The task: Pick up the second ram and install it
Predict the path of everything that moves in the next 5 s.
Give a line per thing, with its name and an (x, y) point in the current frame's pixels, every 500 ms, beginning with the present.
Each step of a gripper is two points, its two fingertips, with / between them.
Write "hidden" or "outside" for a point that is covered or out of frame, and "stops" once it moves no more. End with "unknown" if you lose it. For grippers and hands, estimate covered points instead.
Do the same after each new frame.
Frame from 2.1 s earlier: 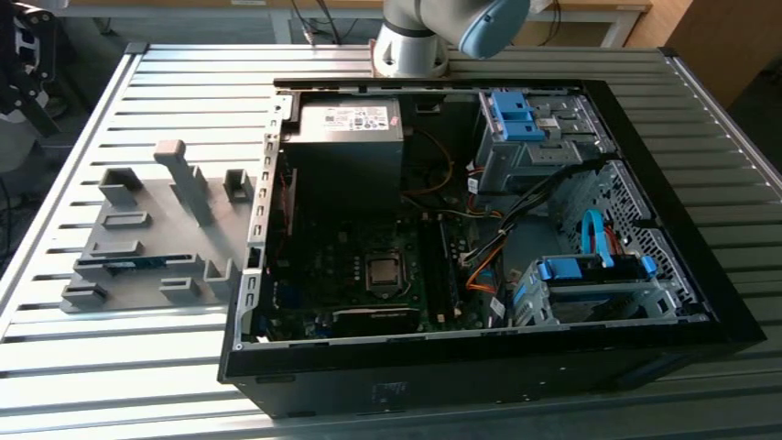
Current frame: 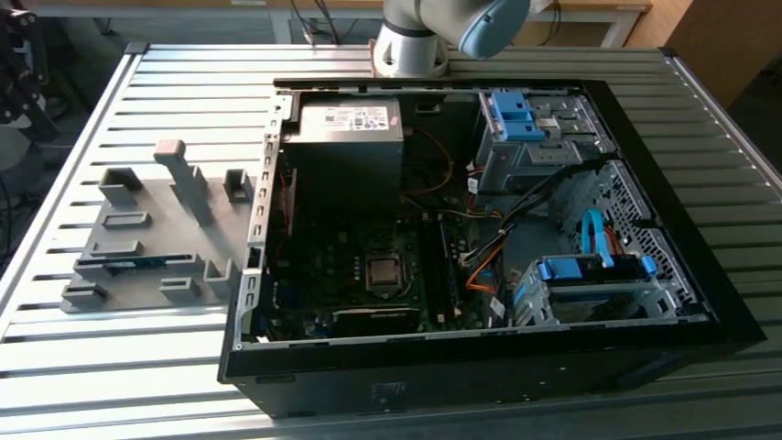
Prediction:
gripper: (48, 139)/(48, 140) (46, 142)/(45, 143) (46, 146)/(46, 147) (50, 151)/(48, 155) (56, 155)/(49, 166) (69, 161)/(53, 192) (72, 159)/(50, 202) (75, 160)/(51, 203) (79, 169)/(59, 207) (82, 181)/(68, 209) (85, 190)/(72, 217)

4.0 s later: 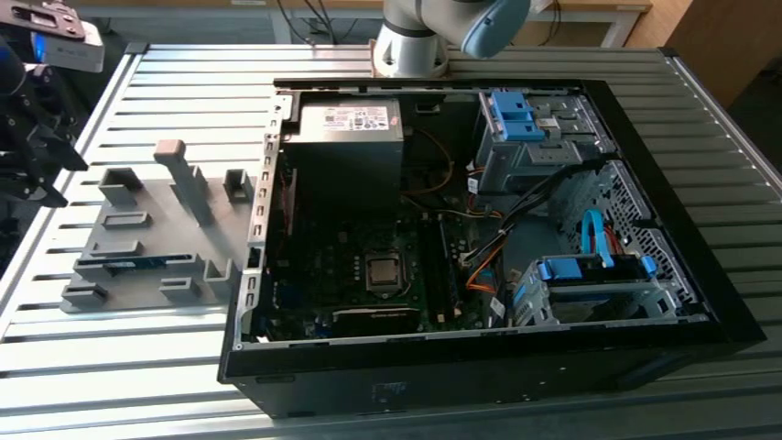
gripper: (79, 169)/(59, 207) (82, 181)/(68, 209) (85, 190)/(72, 217) (88, 201)/(77, 222) (92, 206)/(82, 227) (97, 210)/(87, 231) (102, 214)/(92, 235) (106, 218)/(96, 239) (109, 223)/(99, 244) (113, 229)/(103, 249) (117, 233)/(107, 254)

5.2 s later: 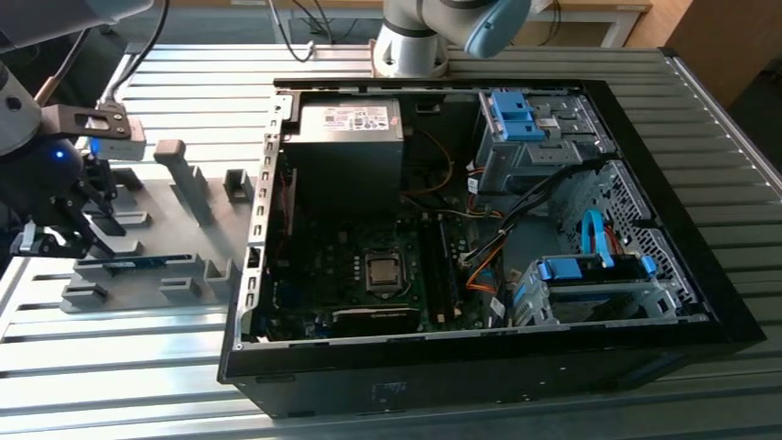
gripper: (117, 235)/(108, 256) (120, 238)/(110, 258) (123, 241)/(114, 261) (127, 244)/(118, 264) (129, 247)/(119, 267) (130, 249)/(121, 269) (131, 251)/(123, 271) stops

